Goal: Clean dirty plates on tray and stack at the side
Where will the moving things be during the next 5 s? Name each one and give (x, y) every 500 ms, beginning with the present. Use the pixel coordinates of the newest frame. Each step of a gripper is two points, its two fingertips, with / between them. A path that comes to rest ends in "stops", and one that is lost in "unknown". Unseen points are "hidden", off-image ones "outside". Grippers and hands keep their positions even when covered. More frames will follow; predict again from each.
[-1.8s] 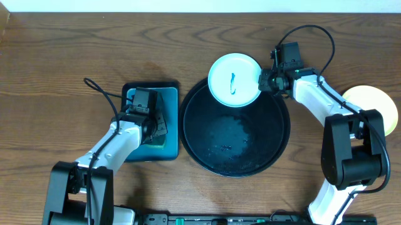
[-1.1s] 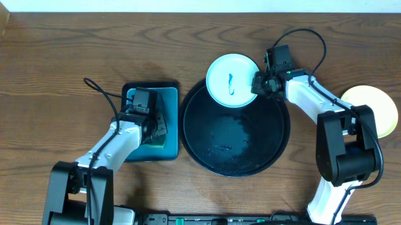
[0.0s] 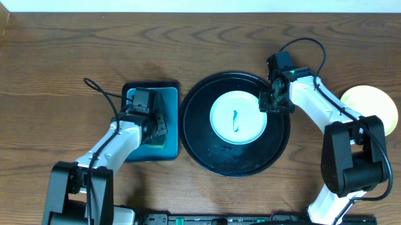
green and yellow sponge: (155, 131) (155, 131) (155, 131) (155, 118) (153, 109) (149, 107) (147, 106) stops
robot's left gripper: (159, 123)/(161, 123) (159, 123)/(161, 123) (159, 123)/(161, 123) (159, 114)/(160, 114) (157, 99)/(158, 99) (148, 96)/(149, 96) (141, 95)/(142, 95) stops
robot's right gripper: (263, 108)/(274, 110) (263, 114)/(264, 114) (259, 121)/(259, 121) stops

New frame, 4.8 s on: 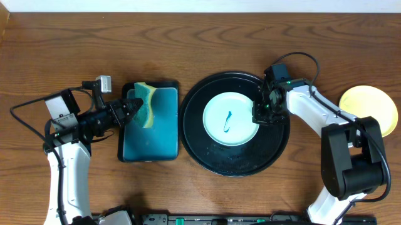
green and yellow sponge: (144, 105) (147, 108) (150, 110) (152, 113) (180, 107) (206, 104) (228, 118) (229, 118) (225, 116) (230, 119) (226, 116)
robot's left gripper: (142, 96)/(143, 96) (142, 96)/(143, 96) (142, 105)/(143, 104) (152, 104)/(153, 104) (173, 102)/(174, 102) (216, 90)/(217, 91) (237, 110)/(239, 111) (234, 112)/(236, 112) (225, 106)/(226, 106) (248, 124)/(249, 125) (230, 108)/(232, 108)

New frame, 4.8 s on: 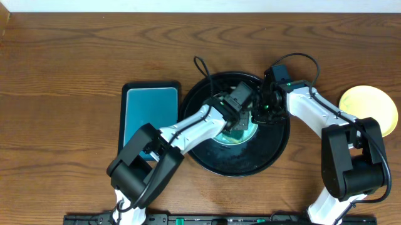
green and yellow sponge: (236, 124) (221, 112) (219, 110) (210, 103) (178, 104) (155, 113) (154, 119) (154, 122) (154, 121) (153, 117) (155, 123)
robot's left gripper: (242, 119)/(244, 119) (222, 105)/(224, 105) (242, 119)/(243, 119) (221, 102)/(222, 102) (181, 95)/(183, 95) (153, 103)/(155, 103) (155, 110)/(157, 110) (155, 115)/(156, 115) (155, 115)/(157, 115) (152, 103)/(153, 103) (156, 115)/(158, 114)

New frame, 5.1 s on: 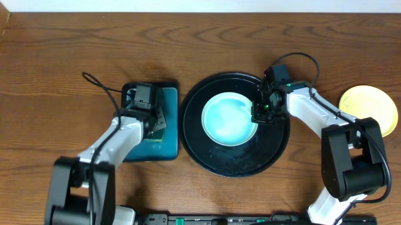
pale mint plate: (229, 119) (227, 118) (224, 116) (234, 105) (243, 95) (243, 99) (237, 97) (251, 86) (253, 88) (255, 90) (267, 91)
robot's right gripper: (255, 120)/(255, 120) (253, 119)/(253, 119) (250, 115)/(250, 115) (254, 101)/(254, 101) (273, 92)/(273, 92) (272, 93)/(272, 93) (260, 94)/(260, 94) (269, 87)/(269, 87) (270, 85)/(270, 85) (270, 82)/(270, 82) (290, 99)/(290, 99)

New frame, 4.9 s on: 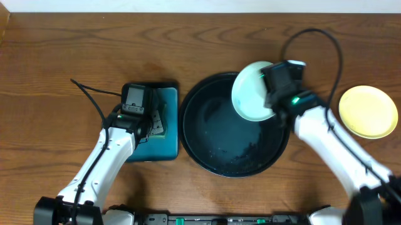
pale mint plate: (257, 91) (306, 90) (351, 98) (369, 107) (369, 111) stops
robot's left gripper: (150, 119)/(161, 117) (149, 121)/(160, 119) (149, 121)/(160, 119) (149, 121)/(160, 119) (149, 121)/(160, 119) (149, 121)/(160, 119) (149, 123)/(160, 121) (149, 124)/(160, 122) (148, 128)/(159, 126) stops
robot's right gripper: (287, 92)/(287, 92) (317, 105)/(317, 105) (370, 124)/(370, 124) (380, 124)/(381, 137) (376, 120)/(378, 135) (388, 36)/(388, 48) (274, 25)/(281, 31) (257, 107)/(278, 109) (286, 130)/(316, 131) (338, 179)/(383, 180) (336, 188)/(381, 189)

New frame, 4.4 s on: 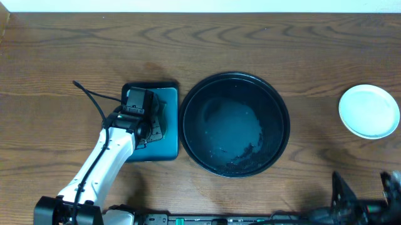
robot's left gripper: (148, 128)/(159, 126) (148, 128)/(159, 126) (148, 128)/(159, 126) (148, 128)/(159, 126) (135, 114)/(156, 110) (119, 124)/(146, 123) (120, 130)/(146, 128) (104, 115)/(135, 118) (103, 111)/(136, 115) (115, 117)/(144, 121) (121, 123)/(148, 126)
robot's right gripper: (333, 167)/(378, 168) (337, 185)/(382, 186) (333, 195)/(378, 196) stops

